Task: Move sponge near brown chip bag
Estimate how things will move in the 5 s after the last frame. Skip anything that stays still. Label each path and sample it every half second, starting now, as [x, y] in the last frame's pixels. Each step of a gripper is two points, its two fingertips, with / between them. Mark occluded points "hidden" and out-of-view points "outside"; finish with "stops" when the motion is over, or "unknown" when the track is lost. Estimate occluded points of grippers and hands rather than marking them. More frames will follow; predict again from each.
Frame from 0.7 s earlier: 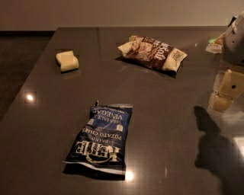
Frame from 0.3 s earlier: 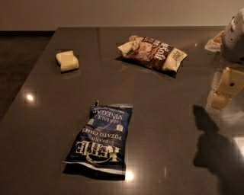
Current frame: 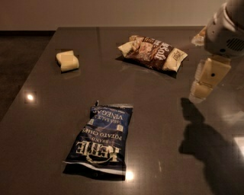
robot gripper: [195, 100]/[193, 42] [165, 82]/[172, 33] [138, 71]/[151, 29] [116, 67]/[130, 29] [97, 69]/[113, 34] [79, 71]/[96, 38] [67, 71]/[85, 40] [59, 71]/[78, 42] [57, 72]/[75, 45] [59, 71]/[74, 49] [67, 65]/[74, 53]

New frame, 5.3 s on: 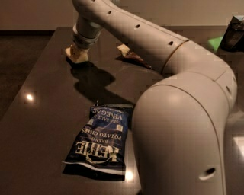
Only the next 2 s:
yellow sponge: [77, 54] [90, 50] [104, 46] [113, 45] [123, 43]
brown chip bag: [152, 54] [152, 54] [152, 54] [157, 54] [161, 53]
robot gripper: [75, 59]/[79, 51] [87, 53]/[91, 46] [101, 49]/[105, 42] [114, 48]/[117, 41] [127, 46]/[130, 40]

